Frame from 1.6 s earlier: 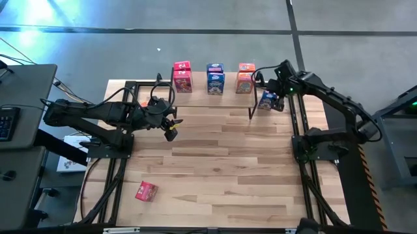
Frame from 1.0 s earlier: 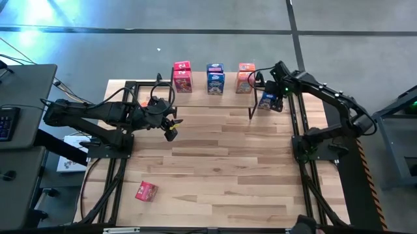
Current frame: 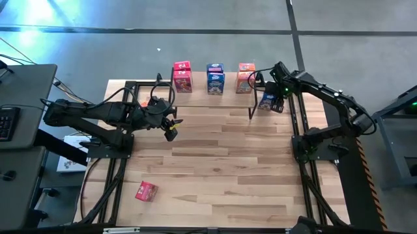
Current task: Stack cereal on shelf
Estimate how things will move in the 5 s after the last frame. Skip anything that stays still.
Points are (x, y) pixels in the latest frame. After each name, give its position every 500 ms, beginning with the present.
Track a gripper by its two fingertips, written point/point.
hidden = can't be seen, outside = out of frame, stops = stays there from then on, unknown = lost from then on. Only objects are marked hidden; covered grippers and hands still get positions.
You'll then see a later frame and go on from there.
blue cereal box: (267, 101) (272, 104) (276, 109) (274, 119) (267, 129) (253, 130) (235, 126) (223, 118) (220, 105) (217, 94) (216, 93)
robot's right gripper: (273, 102)/(275, 95) (277, 103)/(279, 97) (282, 108)/(285, 103) (280, 119)/(283, 113) (275, 129)/(278, 123) (260, 138)/(262, 132) (244, 134)/(245, 127) (235, 117)/(236, 109) (229, 103)/(229, 95) (227, 97)/(228, 89) (225, 95)/(225, 87)

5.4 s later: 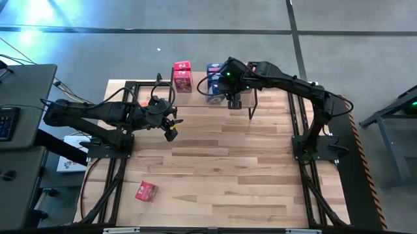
robot's right gripper: (225, 94)/(225, 86) (225, 94)/(225, 86) (225, 95)/(225, 87) (224, 95)/(224, 85) (224, 94)/(224, 83) (226, 93)/(226, 81) (232, 103)/(233, 91) (251, 111)/(252, 99) (256, 120)/(257, 109) (256, 125)/(258, 115) (257, 126)/(259, 117)

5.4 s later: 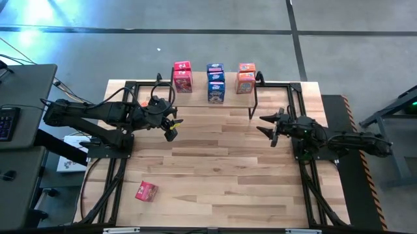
robot's left gripper: (178, 111)/(183, 120) (178, 111)/(183, 120) (178, 111)/(183, 120) (178, 111)/(183, 120) (178, 112)/(183, 120) (179, 121)/(185, 128) (170, 148)/(178, 152) (155, 166)/(164, 168) (141, 179)/(151, 180) (137, 186)/(148, 187) (138, 187)/(151, 189)

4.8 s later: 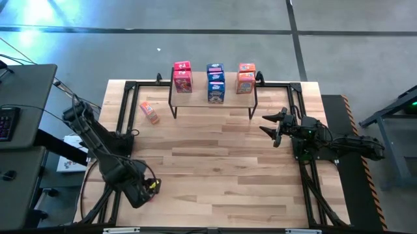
pink cereal box: (146, 191) (146, 191) (149, 187) (154, 175) (167, 149) (176, 123) (179, 99) (182, 92) stops
robot's left gripper: (137, 187)/(150, 188) (139, 187)/(150, 189) (142, 187)/(148, 189) (151, 175)/(156, 178) (163, 148)/(167, 152) (168, 118)/(170, 123) (169, 95)/(170, 101) (174, 87)/(175, 93) (176, 86)/(177, 92) stops

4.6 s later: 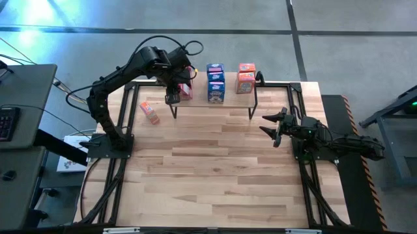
robot's left gripper: (177, 85)/(178, 91) (177, 85)/(178, 91) (178, 87)/(178, 93) (179, 86)/(180, 93) (179, 84)/(179, 93) (176, 79)/(177, 88) (166, 77)/(171, 84) (147, 90)/(156, 92) (140, 104)/(149, 103) (141, 110)/(151, 107) (141, 112)/(152, 106)

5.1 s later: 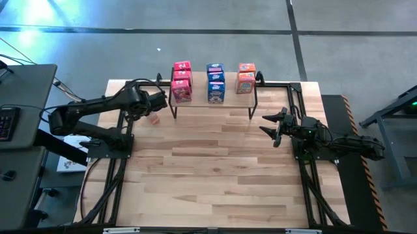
orange cereal box: (149, 112) (149, 112) (149, 113) (149, 116) (157, 125) (176, 130) (188, 136) (198, 141) (199, 146) (201, 150) (202, 153)
robot's left gripper: (141, 112)/(152, 106) (141, 114)/(152, 109) (143, 113)/(150, 110) (145, 115)/(150, 113) (151, 123)/(156, 124) (173, 127)/(177, 131) (186, 133)/(188, 138) (193, 136)/(194, 142) (196, 140)/(197, 146) (198, 147)/(198, 153) (198, 149)/(198, 155)
robot's right gripper: (259, 126)/(262, 117) (259, 126)/(262, 117) (259, 126)/(262, 117) (259, 126)/(262, 117) (259, 126)/(262, 117) (259, 126)/(262, 117) (259, 126)/(262, 117) (259, 126)/(262, 117) (259, 126)/(262, 117) (261, 122)/(263, 114) (269, 120)/(269, 110)

